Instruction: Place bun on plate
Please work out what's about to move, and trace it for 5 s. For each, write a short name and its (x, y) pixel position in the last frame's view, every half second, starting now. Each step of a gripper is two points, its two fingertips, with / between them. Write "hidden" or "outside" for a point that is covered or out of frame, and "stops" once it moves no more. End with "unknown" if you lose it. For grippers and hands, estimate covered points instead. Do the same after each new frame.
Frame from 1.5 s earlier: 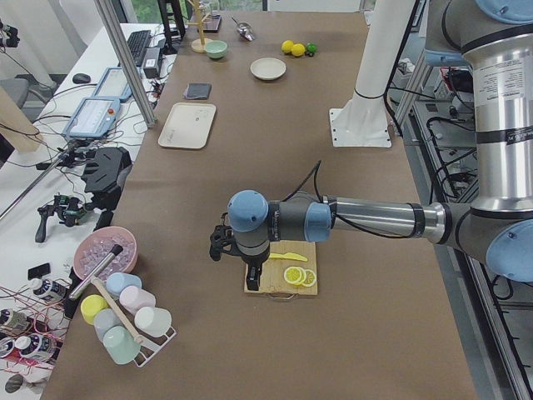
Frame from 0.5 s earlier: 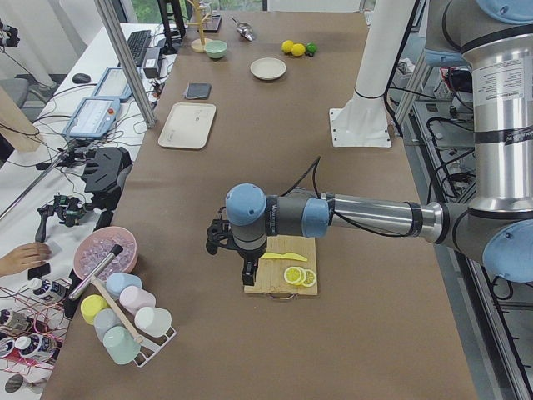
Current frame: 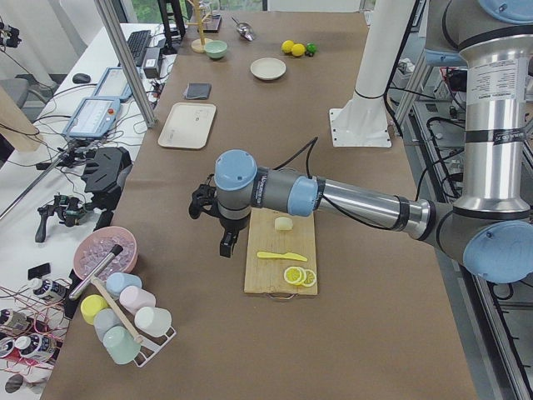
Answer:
small flat black device: (39, 271) (38, 271) (36, 272) (29, 275) (21, 279) (20, 279) (19, 279) (19, 280) (19, 280) (22, 280) (25, 280)
robot's left gripper: (224, 251)/(235, 224) (211, 237)/(227, 212) stops
robot's right gripper: outside outside (274, 3)/outside (271, 17)/(272, 12) (270, 35)/(272, 30) (268, 53)/(270, 47) (269, 60)/(271, 55) (271, 64)/(272, 59) (270, 66)/(272, 63) stops

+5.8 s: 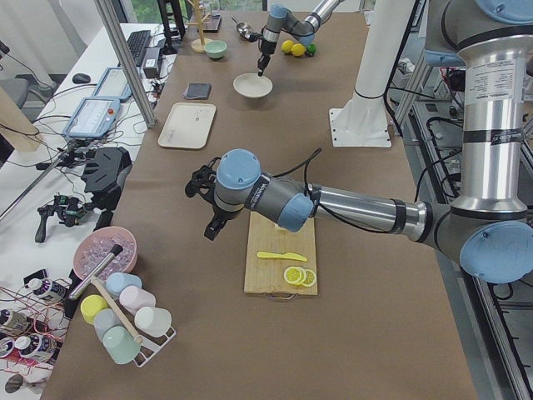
round cream plate: (252, 85) (260, 102) (268, 119) (272, 127) stops
pale bun: (283, 223) (283, 223) (283, 223) (283, 223) (283, 223) (283, 223) (283, 222) (283, 220) (280, 207) (274, 172) (268, 136)
small flat black device: (35, 277) (46, 271) (57, 264) (62, 261) stops
robot's left gripper: (213, 235)/(231, 211) (213, 235)/(231, 211) (214, 235)/(231, 211) (221, 220)/(233, 195) (240, 213)/(247, 192) (262, 230)/(268, 210) (278, 235)/(284, 217) (282, 231)/(287, 215) (282, 215)/(283, 213) (269, 172)/(269, 170) (267, 131)/(267, 129)
robot's right gripper: (257, 80)/(257, 79) (262, 99)/(262, 99) (274, 113)/(276, 111) (261, 92)/(267, 85) (249, 55)/(253, 47) (250, 24)/(251, 18) (255, 12)/(255, 6) stops

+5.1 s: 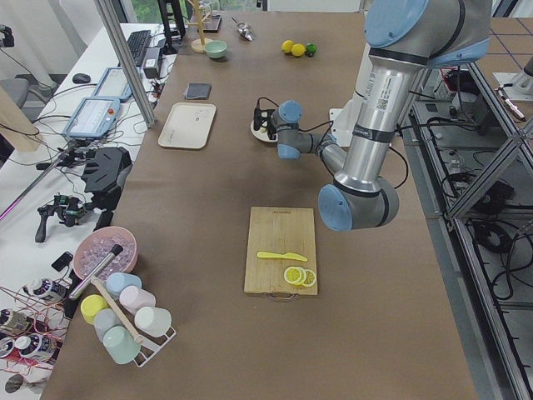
pale bun: (267, 131) (271, 130) (277, 128) hidden hidden hidden hidden hidden (277, 125) stops
robot's left gripper: (268, 127)/(268, 126) (272, 128)/(272, 118) (273, 122)/(273, 103) (252, 131)/(255, 113) (214, 180)/(227, 162) (214, 230)/(228, 207) (233, 276)/(243, 248) (251, 298)/(260, 268) (262, 293)/(268, 263) (263, 298)/(269, 267) (260, 294)/(266, 262)
robot's right gripper: (257, 10)/(257, 4) (259, 10)/(259, 4) (261, 8)/(260, 2) (264, 4)/outside (267, 1)/outside outside (285, 2)/outside (283, 3)/outside (282, 7)/(282, 0) stops

